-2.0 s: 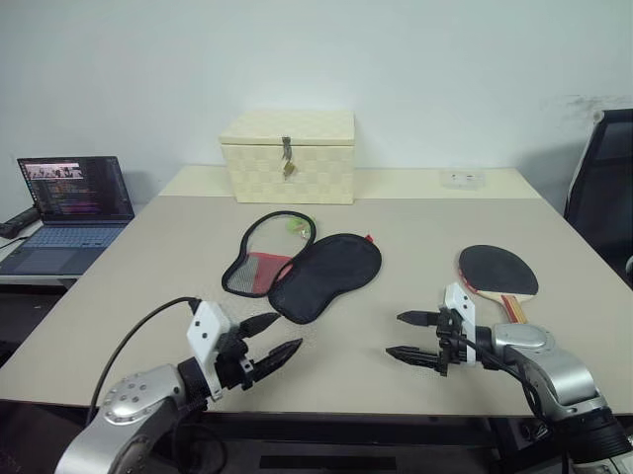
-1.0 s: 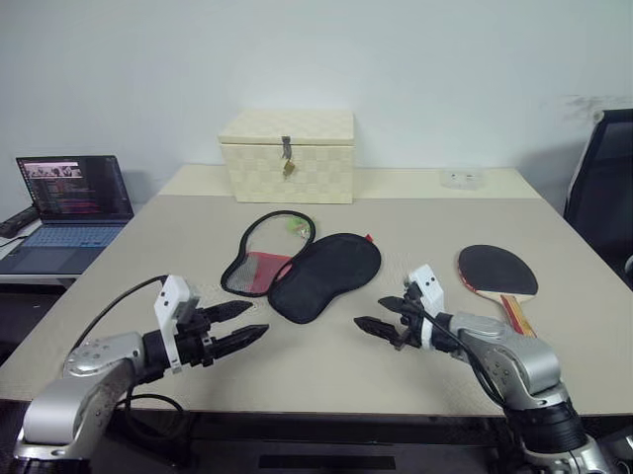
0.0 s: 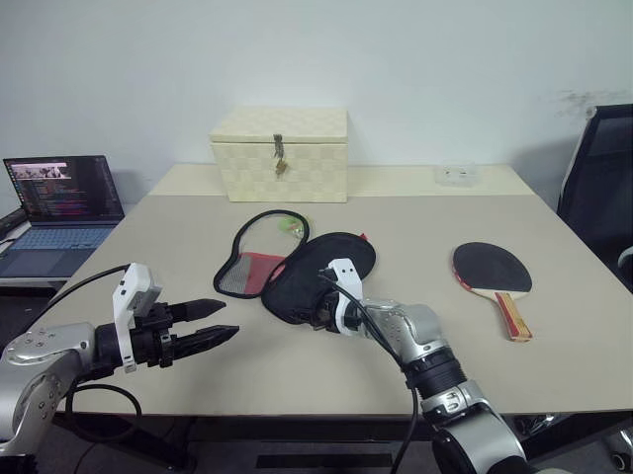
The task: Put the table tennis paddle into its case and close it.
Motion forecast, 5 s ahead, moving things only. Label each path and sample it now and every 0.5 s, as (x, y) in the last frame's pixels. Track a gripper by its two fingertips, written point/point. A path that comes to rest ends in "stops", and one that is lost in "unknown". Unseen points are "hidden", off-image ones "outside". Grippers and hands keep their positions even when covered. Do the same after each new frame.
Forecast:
black and red paddle case: (297, 268) (295, 268) (305, 281) (320, 299) (328, 301) (337, 303) (338, 303) (338, 303) (332, 303) stops
table tennis paddle: (496, 280) (496, 280) (496, 280) (496, 280) (496, 280) (496, 280) (496, 280) (496, 280) (487, 276) (426, 234) (377, 275)
green plush zipper charm: (293, 225) (293, 225) (297, 234) (302, 246) (305, 250) (307, 254) (308, 255) (308, 255) (302, 256) stops
left gripper: (226, 304)/(239, 328) (231, 303)/(244, 326) (251, 306)/(262, 333) (277, 310)/(285, 342) (282, 312)/(290, 344) (288, 314)/(295, 346) (305, 298)/(312, 331) (316, 266)/(324, 296) (300, 278)/(309, 309) (287, 281)/(297, 310) (277, 283)/(288, 312)
right gripper: (306, 299)/(291, 313) (309, 300)/(304, 307) (334, 314)/(331, 319) (370, 329)/(367, 335) (390, 322)/(387, 328) (409, 315)/(407, 320) (469, 256)/(461, 281) (513, 271)/(492, 303) (500, 289)/(491, 299) (440, 259)/(430, 265) (389, 295)/(379, 302)

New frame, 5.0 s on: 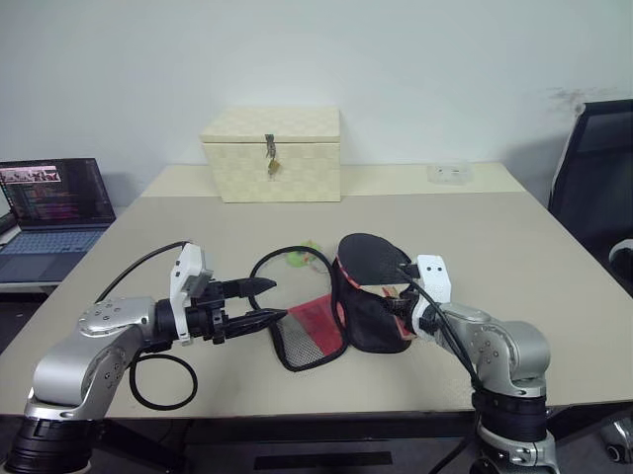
black and red paddle case: (332, 303) (329, 303) (329, 303) (329, 303) (329, 303) (329, 303) (329, 303) (345, 297) (372, 288) (379, 290) (380, 291)
green plush zipper charm: (302, 256) (298, 255) (298, 255) (298, 255) (298, 255) (298, 255) (298, 255) (315, 253) hidden (308, 253) (308, 253)
left gripper: (277, 283)/(288, 312) (278, 282)/(288, 311) (278, 282)/(289, 311) (279, 281)/(290, 310) (275, 286)/(284, 310) (254, 307)/(257, 312) (253, 322)/(257, 325) (288, 305)/(291, 311) (346, 261)/(350, 264) (331, 263)/(334, 266) (309, 274)/(312, 276)
right gripper: (389, 295)/(379, 302) (386, 300)/(376, 307) (386, 299)/(375, 308) (386, 296)/(365, 309) (389, 291)/(362, 307) (405, 276)/(387, 299) (404, 284)/(390, 311) (407, 282)/(393, 311) (422, 282)/(407, 309) (433, 282)/(410, 299) (419, 294)/(393, 304)

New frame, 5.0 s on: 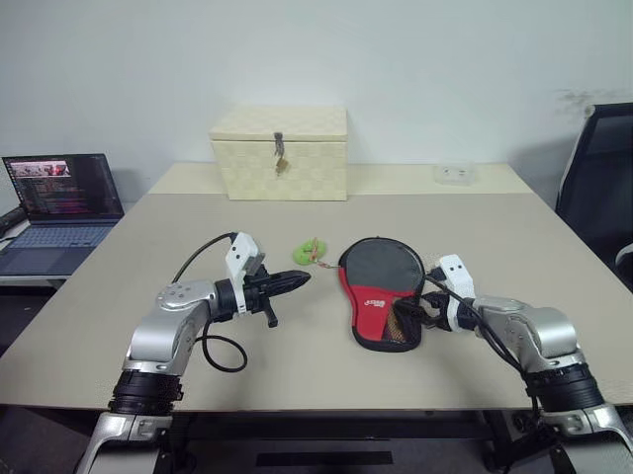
black and red paddle case: (380, 291) (380, 291) (380, 291) (362, 302) (341, 314) (337, 332) (339, 341) (339, 343) (344, 343) stops
table tennis paddle: (381, 283) (381, 283) (381, 283) (363, 293) (342, 303) (338, 319) (341, 326) (341, 328) (346, 328) stops
green plush zipper charm: (308, 253) (308, 253) (308, 253) (302, 257) (295, 263) (289, 274) (289, 281) (289, 282) (297, 281) (298, 278) (304, 276)
left gripper: (309, 274)/(312, 276) (304, 274)/(307, 276) (304, 274)/(307, 276) (300, 296)/(303, 300) (295, 325)/(298, 329) (295, 338)/(298, 341) (297, 339)/(299, 342) (279, 305)/(281, 309) (261, 265)/(284, 276) (280, 269)/(304, 282) (299, 278)/(302, 281)
right gripper: (419, 294)/(393, 304) (417, 294)/(390, 303) (418, 296)/(391, 304) (383, 310)/(376, 315) (359, 322)/(354, 327) (353, 342)/(348, 348) (356, 356)/(350, 362) (351, 302)/(334, 326) (337, 301)/(317, 331) (335, 306)/(314, 336) (338, 308)/(319, 328)

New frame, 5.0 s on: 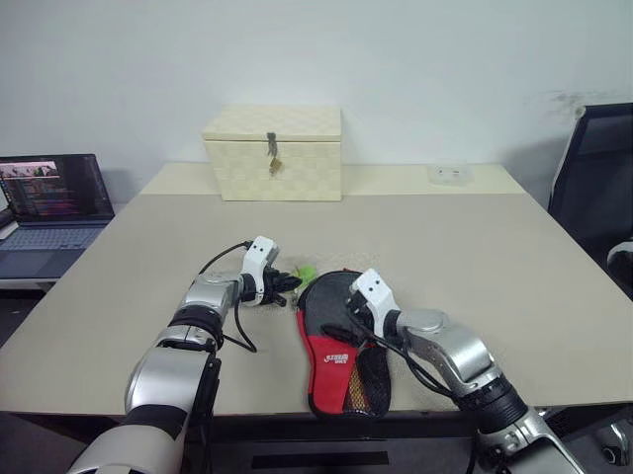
green plush zipper charm: (304, 276) (297, 268) (327, 249) (363, 254) (398, 262) (417, 274) (405, 277) (393, 280) (389, 281) (383, 281) (395, 279)
left gripper: (299, 278)/(302, 281) (294, 269)/(297, 272) (321, 250)/(324, 253) (357, 254)/(360, 257) (391, 262)/(394, 265) (404, 271)/(407, 278) (377, 269)/(381, 282) (351, 266)/(354, 287) (344, 290)/(355, 311) (345, 295)/(355, 314) (351, 301)/(358, 323)
right gripper: (338, 308)/(319, 328) (337, 312)/(319, 333) (340, 318)/(321, 339) (342, 335)/(322, 356) (343, 336)/(323, 357) (350, 329)/(330, 353) (369, 312)/(350, 340) (388, 295)/(370, 328) (404, 285)/(389, 310) (396, 280)/(384, 297) (399, 283)/(396, 288)

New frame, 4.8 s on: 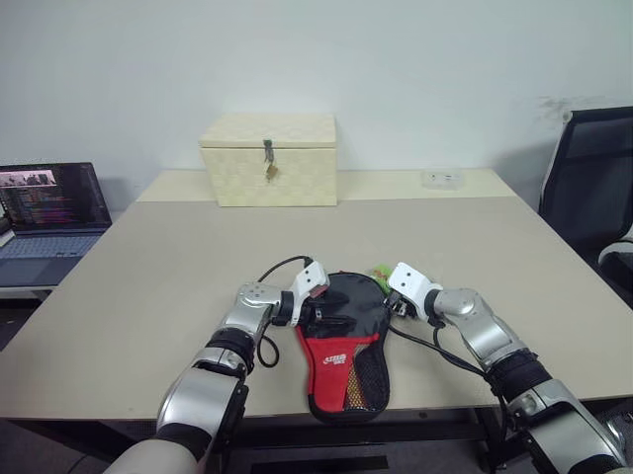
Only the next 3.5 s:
green plush zipper charm: (384, 279) (411, 278) (420, 336) (428, 393) (430, 446) (419, 449) (398, 459) (392, 439)
left gripper: (349, 300)/(356, 322) (354, 303)/(361, 325) (362, 302)/(369, 325) (370, 302)/(378, 324) (380, 304)/(385, 327) (383, 304)/(389, 328) (356, 299)/(363, 319) (286, 292)/(301, 314)
right gripper: (388, 283)/(384, 289) (416, 281)/(413, 286) (425, 340)/(422, 345) (433, 398)/(430, 404) (438, 451)/(434, 457) (428, 454)/(424, 460) (402, 386)/(413, 435) (399, 284)/(390, 306)

